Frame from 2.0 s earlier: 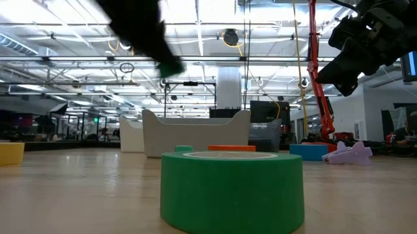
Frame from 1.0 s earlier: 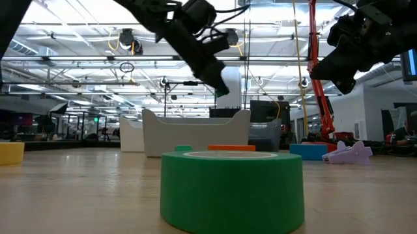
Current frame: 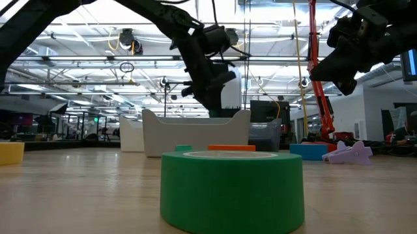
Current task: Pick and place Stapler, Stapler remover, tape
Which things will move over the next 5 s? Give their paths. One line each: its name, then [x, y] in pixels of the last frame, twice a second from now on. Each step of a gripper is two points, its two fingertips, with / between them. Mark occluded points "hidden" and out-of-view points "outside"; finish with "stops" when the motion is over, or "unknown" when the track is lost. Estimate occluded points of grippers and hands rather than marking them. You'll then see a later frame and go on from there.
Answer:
robot's left gripper: [217, 115]/[221, 115] [217, 124]/[220, 123] [215, 124]/[221, 123] [217, 113]/[227, 112] [198, 77]/[206, 70] [197, 33]/[202, 14] [139, 27]/[134, 4] [86, 20]/outside [65, 35]/[42, 14] [56, 25]/[31, 4] [56, 25]/[31, 4]
robot's right gripper: [312, 73]/[311, 78] [312, 73]/[311, 78] [311, 73]/[311, 78] [311, 70]/[310, 75] [306, 43]/[304, 49] [314, 10]/[309, 18] outside outside outside outside [162, 39]/[181, 60]

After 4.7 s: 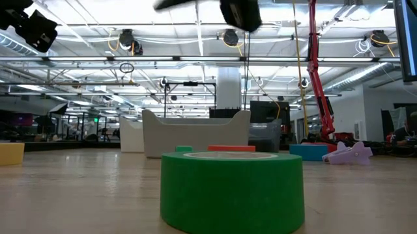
robot's right gripper: outside/[155, 9] [156, 47]/[184, 75] [157, 87]/[186, 109] [149, 84]/[174, 104] [144, 80]/[168, 100] [144, 80]/[168, 100] [123, 63]/[147, 86] [144, 82]/[167, 101] [161, 99]/[191, 118] [166, 127]/[198, 147] [165, 127]/[195, 146]

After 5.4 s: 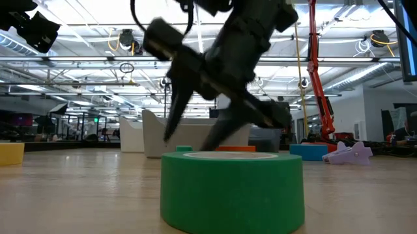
small green stapler: [184, 154] [184, 154] [177, 151] [137, 129] [132, 54] [174, 40] [209, 75] hidden hidden hidden hidden
robot's left gripper: [59, 27]/[36, 6] [59, 26]/[36, 6] [59, 27]/[36, 6] [60, 23]/[37, 2] [59, 24]/[37, 2] [66, 9]/outside [79, 22]/[68, 1] [83, 28]/[77, 10] [84, 30]/[79, 13] stops
robot's right gripper: [165, 140]/[194, 157] [163, 157]/[192, 172] [173, 164]/[184, 170] [122, 127]/[133, 136] [120, 51]/[128, 62] [167, 28]/[171, 34] [208, 75]/[212, 77] [214, 108]/[218, 109] [213, 125]/[216, 126] stops

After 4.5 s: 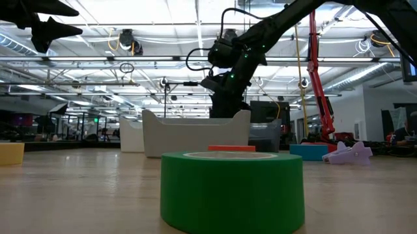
robot's right gripper: [211, 124]/[215, 126] [210, 124]/[216, 126] [213, 79]/[217, 83] [287, 76]/[291, 78] [319, 119]/[327, 117] [315, 141]/[329, 140] [314, 150]/[328, 150] [303, 139]/[317, 142] [303, 140]/[318, 142] [311, 152]/[327, 155] [318, 159]/[328, 161]

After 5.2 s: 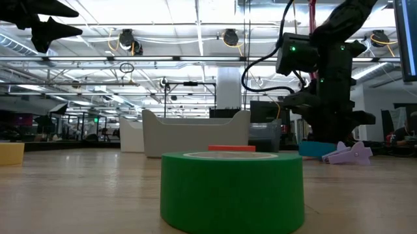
blue tape roll: [318, 150] [262, 82] [229, 37] [197, 12] [180, 4] [177, 1] [176, 0] [175, 0] [173, 11] [170, 34] [154, 77]
robot's left gripper: [84, 31]/[80, 15] [83, 28]/[79, 10] [105, 21]/[104, 3] [134, 11]/outside outside outside outside outside outside [174, 25]/[174, 22] [160, 79]/[161, 78]
robot's right gripper: [320, 160]/[325, 161] [264, 103]/[266, 105] [227, 38]/[228, 41] [198, 16]/[199, 19] [181, 8]/[183, 10] [178, 2]/[179, 4] [177, 1]/[178, 4] [176, 4]/[177, 6] [176, 4]/[178, 9] [188, 6]/[192, 18] [232, 46]/[236, 52]

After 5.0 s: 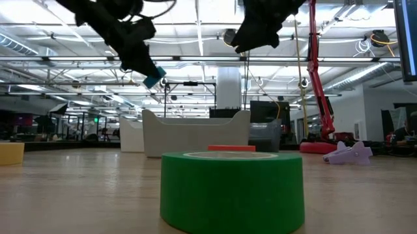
blue tape roll: [154, 77] [147, 122] hidden hidden hidden hidden hidden hidden hidden hidden hidden
yellow tape roll: [3, 154] [3, 154] [3, 154] [3, 154] [3, 154] [3, 154] [3, 154] [3, 154] [3, 154] [4, 154] [12, 147]
robot's left gripper: [160, 79]/[161, 78] [151, 124]/[151, 124] [146, 141]/[146, 142] [145, 148]/[145, 148] [147, 141]/[147, 143] [131, 115]/[134, 114] [89, 96]/[93, 89] [48, 104]/[48, 95] outside outside outside
robot's right gripper: [232, 46]/[236, 52] [234, 56]/[238, 61] [230, 53]/[234, 58] [229, 51]/[233, 56] [229, 51]/[233, 56] [229, 52]/[233, 57] [245, 70]/[248, 73] [273, 77]/[274, 81] [285, 64]/[286, 70] [291, 74]/[292, 79] [297, 88]/[298, 93]

